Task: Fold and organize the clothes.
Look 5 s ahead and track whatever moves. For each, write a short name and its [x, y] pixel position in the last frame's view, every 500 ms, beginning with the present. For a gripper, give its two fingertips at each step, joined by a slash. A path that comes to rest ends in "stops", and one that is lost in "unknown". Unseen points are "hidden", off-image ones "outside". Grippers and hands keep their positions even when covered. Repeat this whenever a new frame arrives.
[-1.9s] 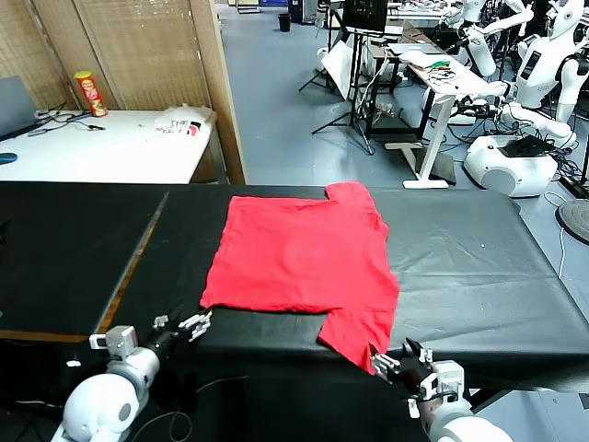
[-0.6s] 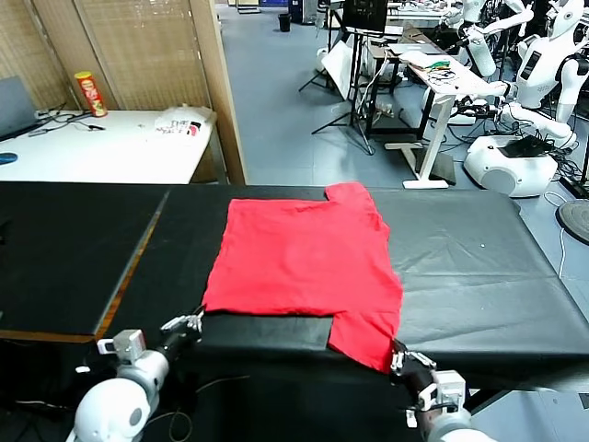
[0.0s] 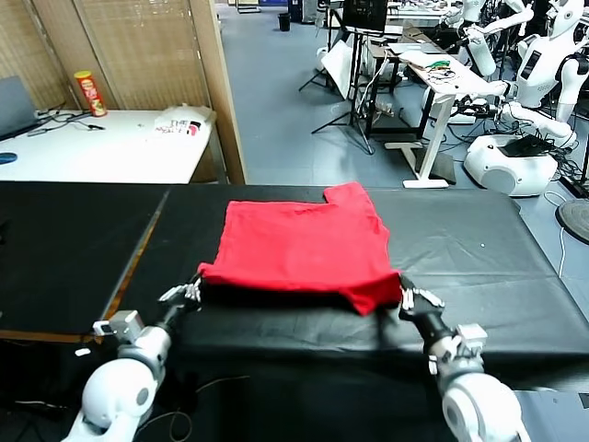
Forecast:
red T-shirt with bear print: [306, 246] [306, 242] [307, 242] [307, 242] [307, 244] [305, 259] [302, 273] [301, 282] stops
robot's left gripper: [202, 273]/[204, 273] [207, 259]/[209, 259] [202, 262]/[223, 262] [201, 275]/[230, 275] [217, 280]/[220, 280] [206, 301]/[209, 302] [195, 316]/[200, 317] [172, 292]/[208, 301] [189, 236]/[221, 238] [203, 231]/[231, 230] [209, 231]/[236, 229]
robot's right gripper: [394, 254]/[391, 254] [384, 246]/[381, 247] [408, 264]/[377, 270] [401, 284]/[378, 287] [395, 289]/[392, 289] [401, 320]/[398, 320] [409, 344]/[390, 347] [427, 278]/[389, 283] [406, 215]/[374, 217] [388, 212]/[360, 212] [382, 220]/[355, 219]

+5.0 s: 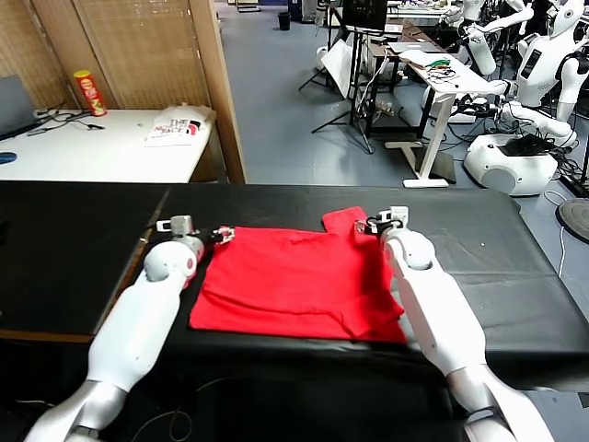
red T-shirt with bear print: [301, 282] [302, 281] [298, 278] [297, 285] [297, 295] [297, 299] [296, 300] [295, 300] [297, 299] [296, 295] [293, 295]
robot's left gripper: [209, 231]/[236, 229] [228, 227]/[232, 227] [221, 221]/[224, 221] [205, 237]/[208, 238] [206, 265]/[209, 266] [204, 283]/[207, 284] [188, 275]/[218, 283] [199, 262]/[229, 265] [212, 266]/[227, 265] [211, 256]/[214, 256] [181, 250]/[212, 251]
robot's right gripper: [382, 220]/[355, 219] [368, 218]/[366, 218] [374, 218]/[371, 218] [390, 247]/[387, 247] [387, 281]/[385, 281] [385, 290]/[382, 291] [417, 261]/[384, 267] [406, 260]/[375, 261] [391, 266]/[375, 265] [382, 268]/[378, 268] [411, 264]/[378, 264]

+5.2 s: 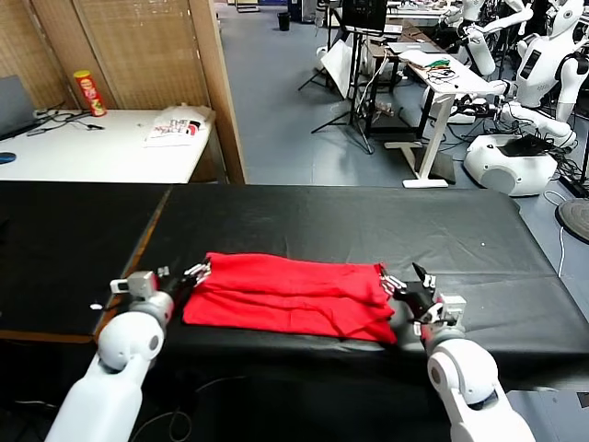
red T-shirt with bear print: [292, 296] [293, 295] [293, 295] [287, 294] [211, 286] [242, 285] [250, 287] stops
robot's left gripper: [180, 259]/[211, 257] [181, 267]/[210, 261] [190, 290]/[219, 286] [205, 285]/[208, 285] [128, 265]/[132, 266] [195, 260]/[199, 260] [255, 269]/[258, 269] [263, 280]/[269, 280] [249, 274]/[279, 269] [170, 274]/[205, 271] [180, 285]/[208, 276]
robot's right gripper: [411, 264]/[377, 265] [408, 267]/[373, 269] [405, 268]/[371, 270] [405, 265]/[370, 268] [396, 267]/[362, 270] [401, 271]/[366, 273] [400, 274]/[365, 275] [393, 274]/[359, 276] [348, 272]/[317, 279] [302, 268]/[272, 283] [313, 264]/[281, 276]

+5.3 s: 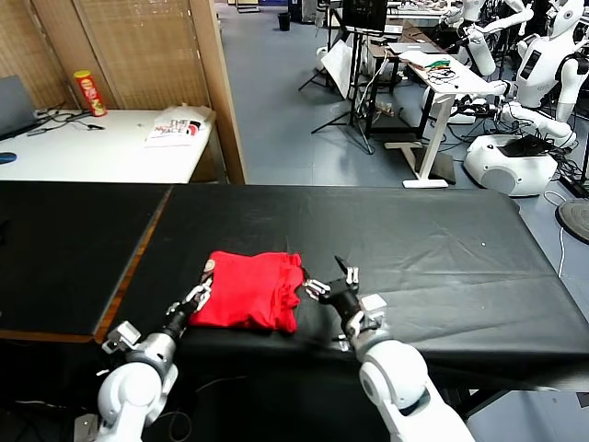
red T-shirt with bear print: [248, 291] [251, 290] [225, 285] [169, 273] [178, 274] [208, 281] [223, 287] [238, 294] [268, 285] [280, 281] [280, 281]
robot's left gripper: [192, 290]/[212, 276] [204, 295]/[215, 285] [191, 280]/[194, 279] [110, 251]/[114, 251] [151, 253]/[155, 254] [262, 279]/[275, 283] [249, 266]/[286, 278] [214, 272]/[252, 282] [203, 287]/[241, 294] [195, 305]/[233, 313] [170, 337]/[210, 342]
robot's right gripper: [331, 259]/[298, 269] [337, 262]/[303, 271] [343, 263]/[309, 271] [343, 265]/[309, 272] [342, 269]/[309, 277] [339, 277]/[306, 286] [324, 290]/[293, 296] [292, 279]/[274, 281] [313, 252]/[308, 254] [376, 267]/[343, 282] [410, 330]/[370, 336]

